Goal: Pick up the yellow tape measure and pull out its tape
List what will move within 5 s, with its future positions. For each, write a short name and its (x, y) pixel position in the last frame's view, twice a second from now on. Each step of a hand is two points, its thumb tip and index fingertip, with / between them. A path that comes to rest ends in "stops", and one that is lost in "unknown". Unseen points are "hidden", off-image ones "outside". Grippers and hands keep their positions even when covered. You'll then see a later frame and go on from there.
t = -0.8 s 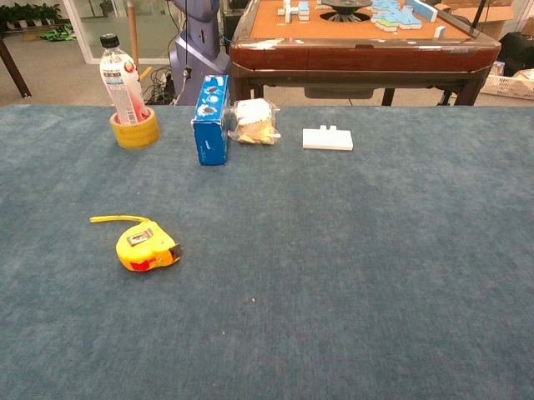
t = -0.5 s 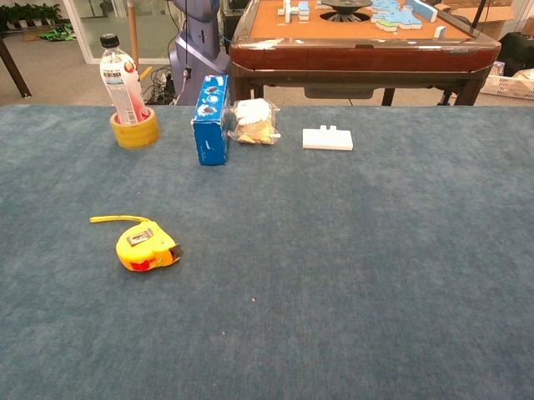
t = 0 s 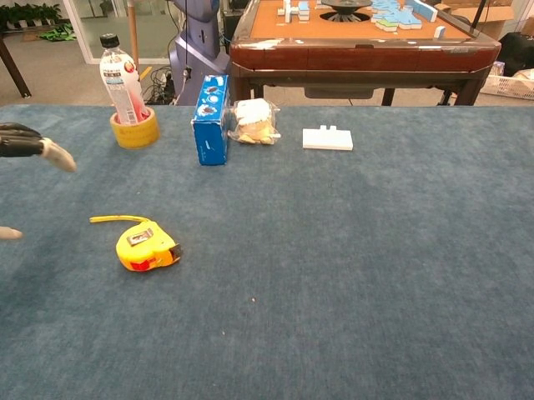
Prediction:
yellow tape measure: (147, 247) (147, 247) (147, 247) (141, 251) (143, 251) (146, 248) (151, 198) (159, 148) (178, 127) (195, 127) (199, 126)
left robot hand: (21, 235)/(73, 169) (101, 254)/(159, 202) (109, 267)/(166, 220) (103, 277)/(159, 233) (113, 274)/(161, 233) (122, 269)/(162, 229) (130, 224)/(162, 177) (141, 178)/(165, 125) (161, 159)/(182, 102) (178, 159)/(198, 101) (182, 158)/(202, 100)
right robot hand: outside outside outside outside outside outside outside (379, 121)/(371, 92) (300, 111)/(298, 84) (258, 112)/(258, 83) (235, 111)/(237, 85)

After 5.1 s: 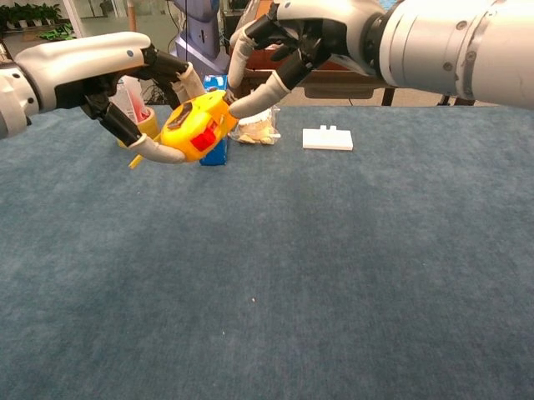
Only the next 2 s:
yellow tape measure: (199, 126) (199, 123) (188, 125) (183, 128) (182, 130)
left robot hand: (183, 157)/(203, 99) (183, 154)/(201, 97) (173, 156)/(192, 101) (167, 157)/(186, 103) (166, 160)/(185, 106)
right robot hand: (231, 111)/(233, 85) (224, 120)/(229, 91) (231, 116)/(235, 97) (237, 110)/(243, 99) (239, 107)/(249, 99)

